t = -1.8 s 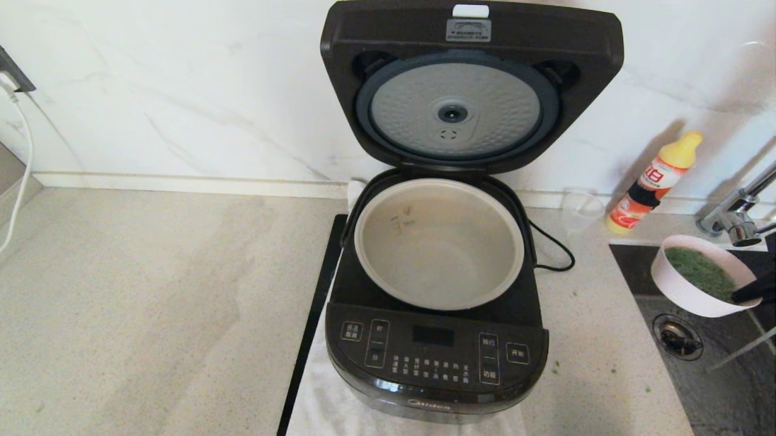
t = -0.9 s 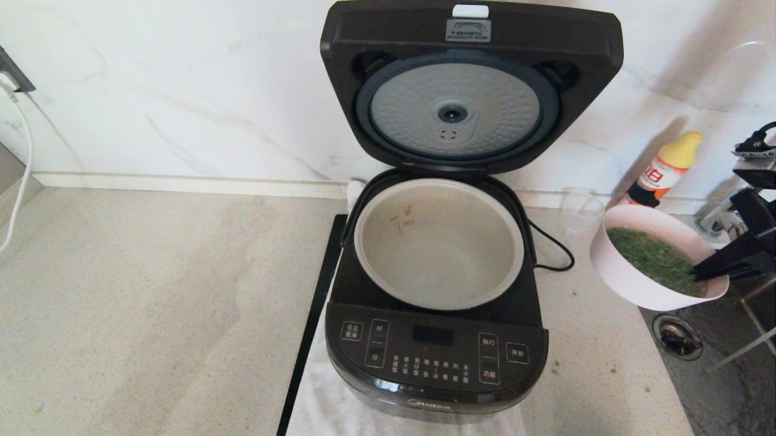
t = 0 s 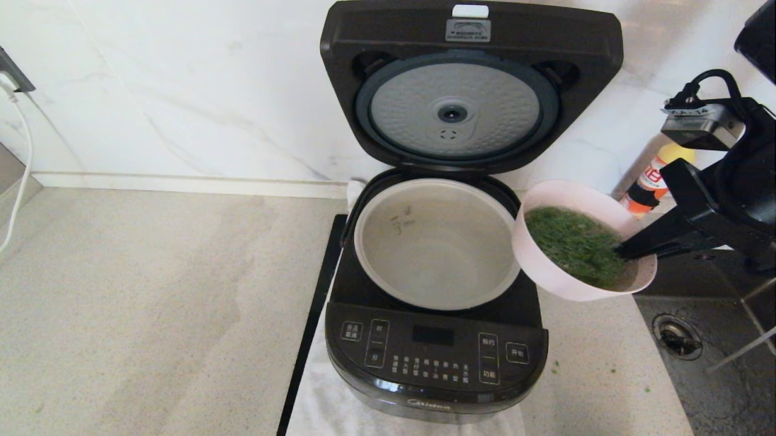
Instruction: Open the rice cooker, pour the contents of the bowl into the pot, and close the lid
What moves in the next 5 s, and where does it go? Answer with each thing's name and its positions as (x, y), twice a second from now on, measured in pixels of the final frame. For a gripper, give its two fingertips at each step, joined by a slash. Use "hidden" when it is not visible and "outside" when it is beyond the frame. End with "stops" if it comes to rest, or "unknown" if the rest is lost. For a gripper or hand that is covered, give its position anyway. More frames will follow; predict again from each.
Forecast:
pink bowl: (584, 241) (533, 244) (490, 248) (455, 253) (435, 252) (431, 239) (435, 220) (443, 205) (447, 201) (442, 186) (446, 181)
chopped green onions: (578, 247) (526, 253) (483, 258) (449, 261) (432, 259) (429, 246) (433, 230) (440, 214) (442, 213) (434, 213) (439, 238)
robot's right gripper: (613, 246)/(615, 247) (566, 246)/(567, 247) (524, 250)/(526, 251) (490, 255)/(491, 256) (468, 253)/(469, 253) (462, 245)/(463, 245) (470, 222)/(471, 223) (481, 208)/(482, 208) (480, 203)/(481, 203) (482, 179)/(483, 179) (485, 181)/(486, 181)

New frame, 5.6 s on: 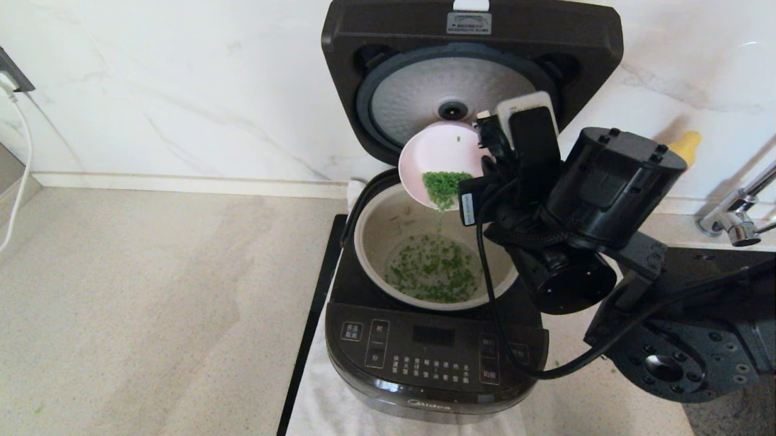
pink bowl: (446, 166) (434, 164) (421, 177) (477, 187) (533, 197) (634, 228) (739, 271) (775, 291) hidden hidden hidden
chopped green onions: (435, 252) (432, 255) (429, 260) (430, 264) (431, 268) stops
robot's right gripper: (487, 153)/(489, 153) (476, 154)/(477, 154) (462, 166)/(463, 165) (485, 150)/(487, 149) (547, 160)/(549, 159) (669, 213)/(671, 213) outside outside outside outside outside

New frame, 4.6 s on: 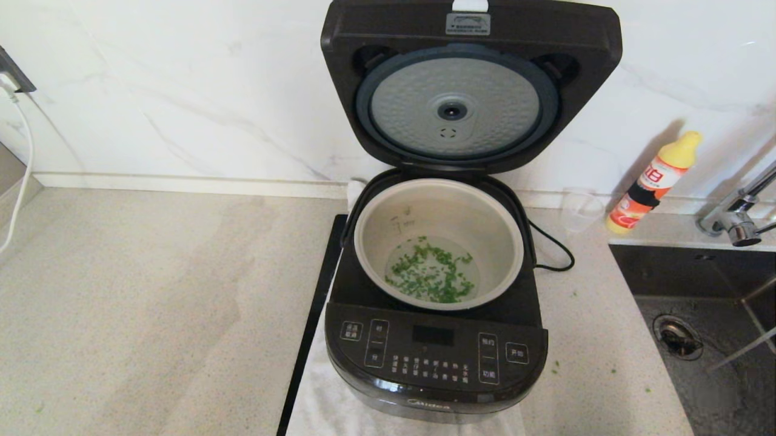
pink bowl: hidden hidden hidden hidden (775, 286) (773, 273) (737, 255) (684, 240) (609, 238) (532, 242) (484, 223)
robot's right gripper: outside outside outside outside outside outside (774, 276)/(775, 277) (718, 254)/(719, 254) (639, 244)/(641, 244) (564, 245)/(565, 246) (510, 240)/(511, 240)

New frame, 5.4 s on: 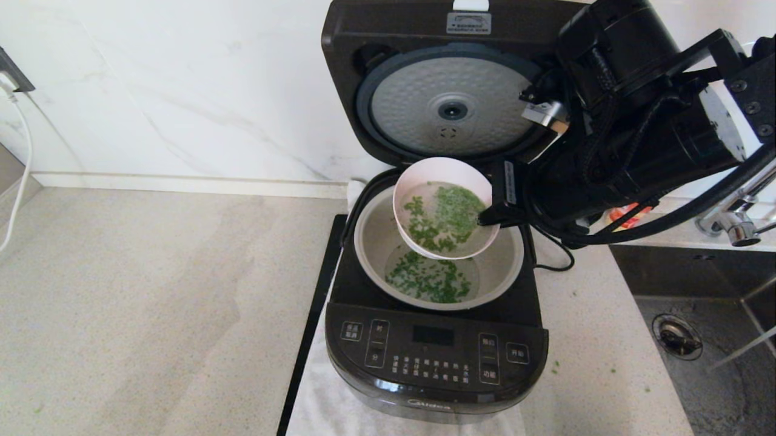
pink bowl: (446, 208) (433, 200) (437, 195) (447, 196) (445, 197) (442, 195) (438, 188) (433, 181) (436, 174) (439, 166) (507, 194)
robot's right gripper: (479, 213)/(480, 213) (463, 204)/(464, 204) (471, 193)/(472, 193) (483, 196)/(485, 196) (487, 189)/(488, 189) (484, 181)/(485, 181) (483, 174)/(485, 173) (477, 174)/(479, 174) (483, 149)/(485, 149) (486, 156)/(488, 156) (516, 162)/(517, 162)

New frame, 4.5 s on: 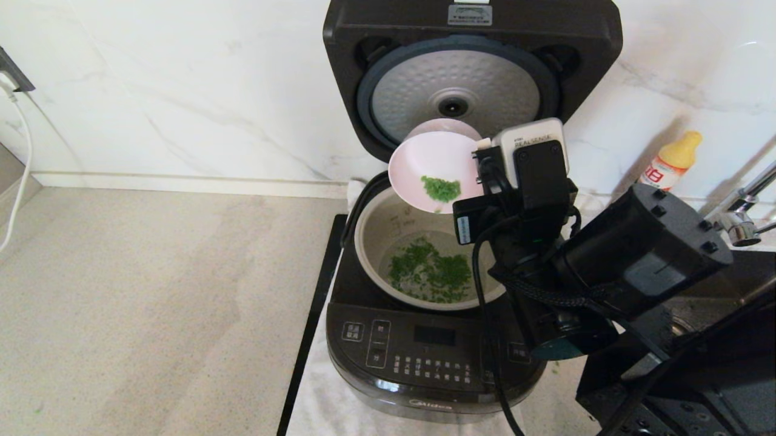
pink bowl: (439, 166) (512, 196) (598, 233) (728, 271) hidden hidden hidden hidden hidden hidden hidden
robot's right gripper: (487, 156)/(488, 156) (519, 163)/(521, 163) (634, 211)/(636, 210) outside outside outside outside outside outside outside outside

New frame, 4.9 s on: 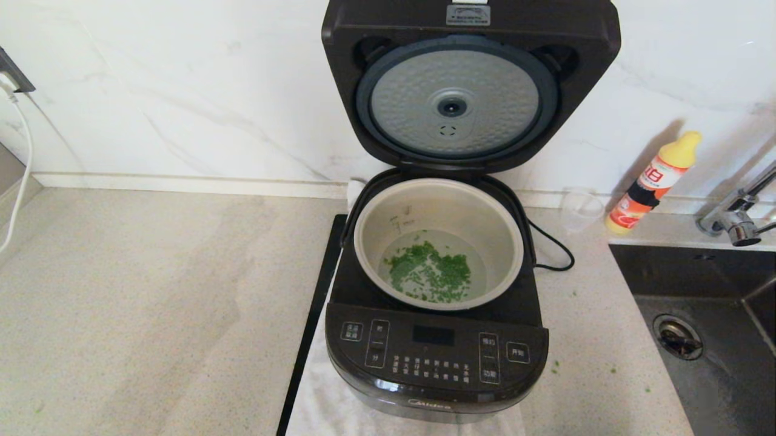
pink bowl: hidden (775, 268) (739, 246) (696, 235) (621, 241) (533, 245) (477, 240) (445, 219) (442, 200) (443, 197) (438, 194)
robot's right gripper: outside outside outside (734, 242)/(735, 243) (652, 232)/(653, 233) (560, 242)/(561, 242) (507, 238)/(509, 238) (481, 218)/(482, 218) (479, 200)/(480, 200) (481, 196)/(482, 196) (478, 186)/(480, 186)

